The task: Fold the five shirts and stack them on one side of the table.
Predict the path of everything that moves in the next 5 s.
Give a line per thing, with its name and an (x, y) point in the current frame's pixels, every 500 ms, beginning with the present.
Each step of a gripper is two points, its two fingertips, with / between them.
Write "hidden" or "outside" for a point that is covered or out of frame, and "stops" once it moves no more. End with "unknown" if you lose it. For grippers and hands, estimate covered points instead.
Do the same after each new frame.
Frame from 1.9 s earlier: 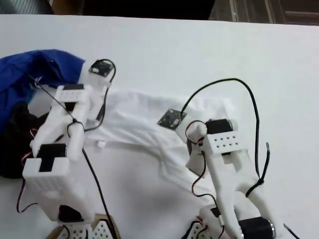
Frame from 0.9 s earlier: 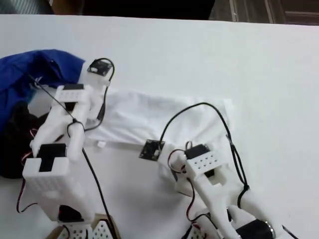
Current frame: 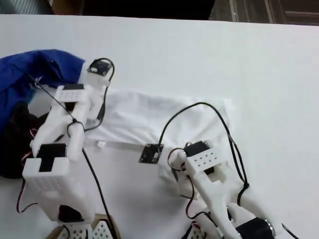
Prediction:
right gripper: (180, 186)/(190, 175) (175, 188)/(185, 176) (176, 184)/(184, 175) (178, 185)/(187, 176) (180, 192)/(188, 182) (175, 190)/(183, 181) (170, 182)/(178, 174) (171, 185)/(180, 176) (173, 186)/(183, 176) (175, 187)/(185, 176) (176, 187)/(186, 177)

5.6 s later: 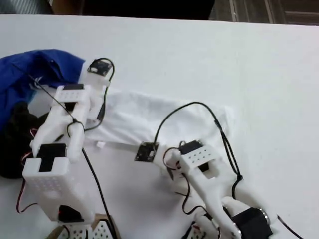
white shirt: (162, 133) (162, 133) (161, 132) (159, 129) (157, 125) (156, 123) stops
right gripper: (177, 186)/(186, 177) (179, 184)/(186, 178) (181, 182)/(186, 178) (184, 169)/(189, 167) (189, 143)/(194, 141) (189, 122)/(194, 121) (184, 113)/(188, 111) (176, 110)/(180, 108) (168, 107)/(172, 105) (170, 115)/(175, 113) (180, 136)/(185, 134)

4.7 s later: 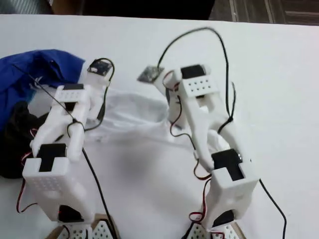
left gripper: (98, 119)/(92, 122) (98, 119)/(92, 122) (98, 119)/(92, 122) (98, 119)/(92, 122) (98, 119)/(92, 122) (98, 119)/(92, 122) (97, 118)/(90, 121) (92, 113)/(79, 118) (87, 108)/(68, 115) (91, 111)/(72, 116) (94, 113)/(75, 117)
right gripper: (171, 121)/(176, 118) (185, 146)/(191, 144) (181, 131)/(191, 125) (176, 115)/(190, 106) (190, 116)/(204, 109) (205, 116)/(217, 112) (217, 119)/(229, 117) (223, 128)/(235, 128) (229, 138)/(240, 139) stops

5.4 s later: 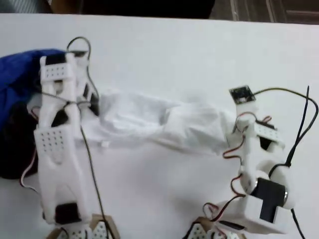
white shirt: (155, 122) (155, 122) (153, 123) (173, 121) (184, 123) (188, 125) stops
left gripper: (97, 116)/(78, 118) (96, 117)/(80, 118) (89, 118)/(86, 118) (141, 104)/(138, 103) (177, 111)/(173, 109) (196, 121)/(192, 118) (209, 120)/(198, 115) (165, 109)/(153, 105) (112, 107)/(105, 107) (106, 120)/(99, 120) (103, 122)/(96, 122)
right gripper: (230, 138)/(241, 140) (229, 138)/(240, 140) (230, 139)/(241, 141) (256, 146)/(267, 150) (262, 153)/(273, 158) (262, 153)/(273, 158) (262, 153)/(273, 158) (261, 152)/(273, 157) (244, 133)/(258, 134) (202, 106)/(216, 102) (185, 116)/(193, 113)

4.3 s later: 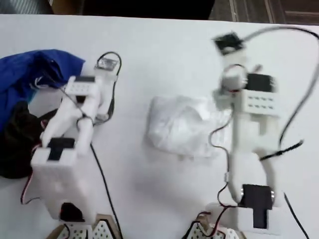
white shirt: (188, 125) (188, 126) (188, 126) (188, 126) (188, 126) (189, 127) (189, 128) (190, 129) (190, 130) (189, 131) (188, 133)
right gripper: (219, 105)/(235, 101) (177, 108)/(186, 104) (196, 129)/(203, 126) (187, 117)/(193, 114) (188, 122)/(194, 119) (199, 123)/(205, 121) (210, 124)/(216, 123) (217, 130)/(223, 128) (211, 150)/(217, 149) (212, 142)/(218, 141) (204, 159)/(210, 157)

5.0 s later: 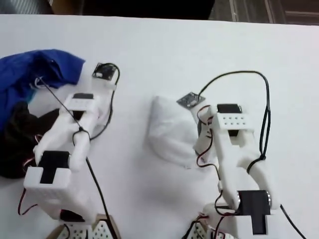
white shirt: (188, 133) (188, 133) (188, 133) (189, 131) (192, 126) (192, 126) (191, 127) (192, 129) (196, 129) stops
left gripper: (103, 122)/(96, 122) (103, 122)/(96, 122) (103, 122)/(96, 122) (103, 122)/(96, 122) (103, 122)/(96, 122) (103, 122)/(96, 122) (103, 122)/(96, 122) (134, 108)/(127, 107) (161, 118)/(156, 116) (163, 107)/(158, 105) (165, 96)/(159, 94)
right gripper: (204, 159)/(210, 157) (210, 141)/(216, 140) (216, 123)/(221, 122) (220, 108)/(226, 108) (222, 98)/(228, 98) (222, 96)/(227, 96) (204, 134)/(210, 133) (208, 152)/(214, 151) (213, 148)/(219, 147) stops

